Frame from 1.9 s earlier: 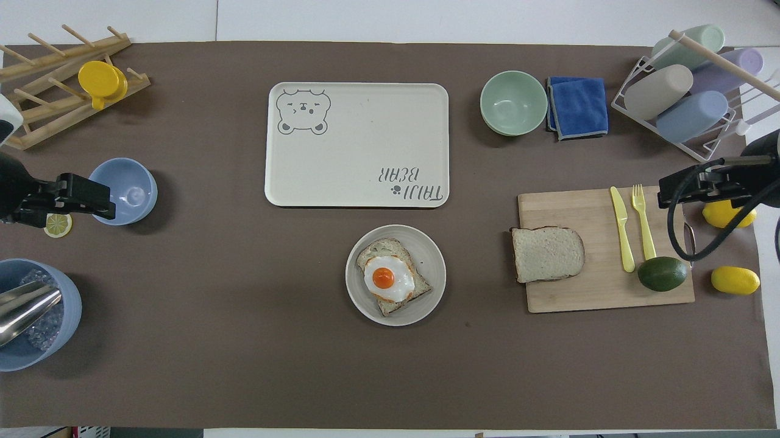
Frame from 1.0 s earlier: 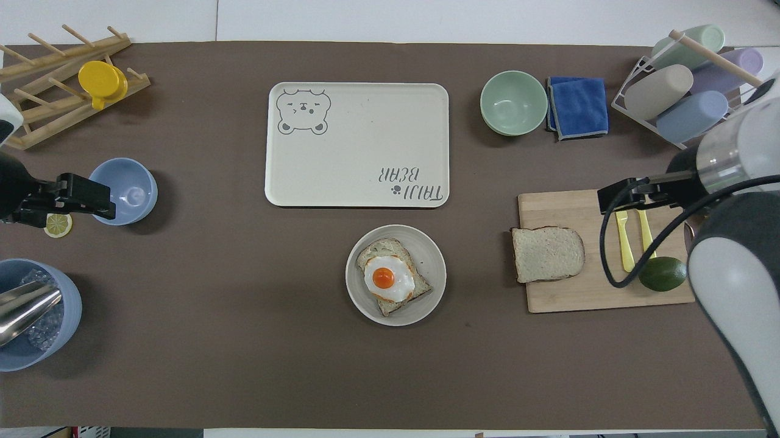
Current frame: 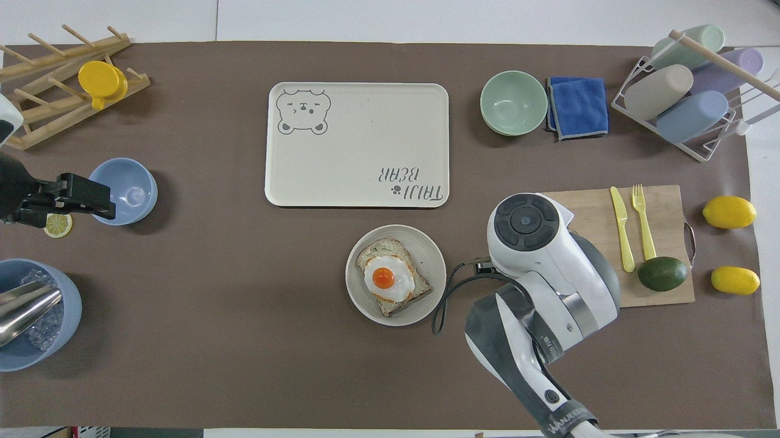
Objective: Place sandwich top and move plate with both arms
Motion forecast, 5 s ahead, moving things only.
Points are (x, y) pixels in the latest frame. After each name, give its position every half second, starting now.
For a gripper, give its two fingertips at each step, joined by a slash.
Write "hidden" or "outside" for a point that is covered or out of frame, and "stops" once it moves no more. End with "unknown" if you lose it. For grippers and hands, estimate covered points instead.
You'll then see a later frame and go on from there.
plain bread slice: hidden (547, 254) (547, 254) (547, 254) (547, 254) hidden hidden (391, 273) stops
robot's right gripper: (540, 265)/(493, 272) (538, 263)/(502, 267) (535, 262)/(502, 266) (538, 259)/(510, 263) (538, 259)/(512, 263) (530, 259)/(523, 261) (490, 249)/(485, 249) (383, 277)/(378, 278) (373, 280)/(369, 281) (370, 282)/(366, 282) (379, 279)/(354, 281)

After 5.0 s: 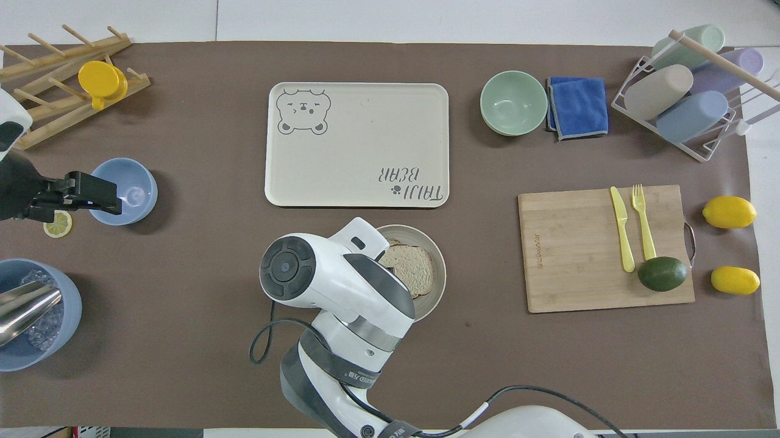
plain bread slice: (397, 273) (397, 273) (397, 273) (397, 273) (397, 273) (397, 275) (398, 275) (395, 247) (379, 187) (367, 143) (366, 139)
round white plate: (395, 275) (395, 275) (395, 275) (395, 275) (395, 275) (394, 277) (393, 278) (387, 253) (371, 196) (359, 152) (357, 149)
bread slice with fried egg: (392, 276) (392, 276) (392, 276) (392, 276) (392, 276) (392, 278) (391, 279) (387, 255) (369, 198) (358, 154) (357, 150)
robot's left gripper: (114, 205)/(50, 213) (146, 220)/(85, 227) (272, 256)/(221, 259) (334, 276)/(292, 281) (356, 283)/(321, 287) (355, 286)/(334, 288) (350, 286)/(347, 286) (342, 258)/(340, 258) (324, 204)/(322, 205) (316, 165)/(315, 166) (314, 161)/(313, 162)
robot's right gripper: (380, 278)/(353, 280) (452, 227)/(401, 226) (607, 202)/(545, 198) (715, 209)/(644, 206) (729, 212)/(660, 213) (738, 215)/(669, 215) (742, 213)/(673, 212) stops

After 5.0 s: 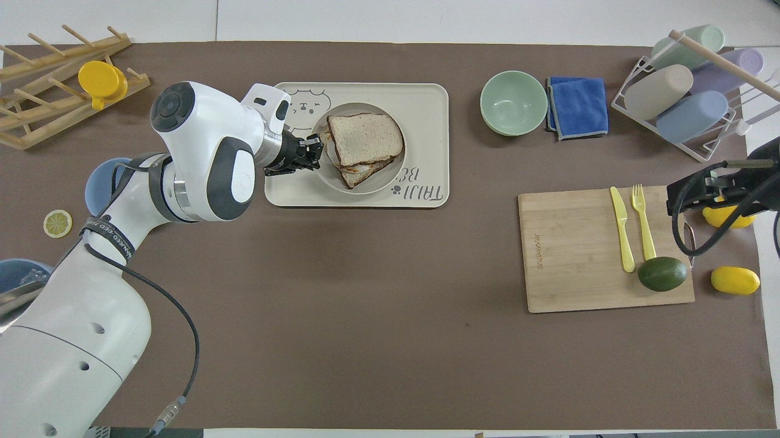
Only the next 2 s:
robot's left gripper: (315, 161)/(313, 162) (314, 155)/(295, 163) (234, 137)/(189, 150) (140, 163)/(81, 173) (127, 223)/(63, 233)

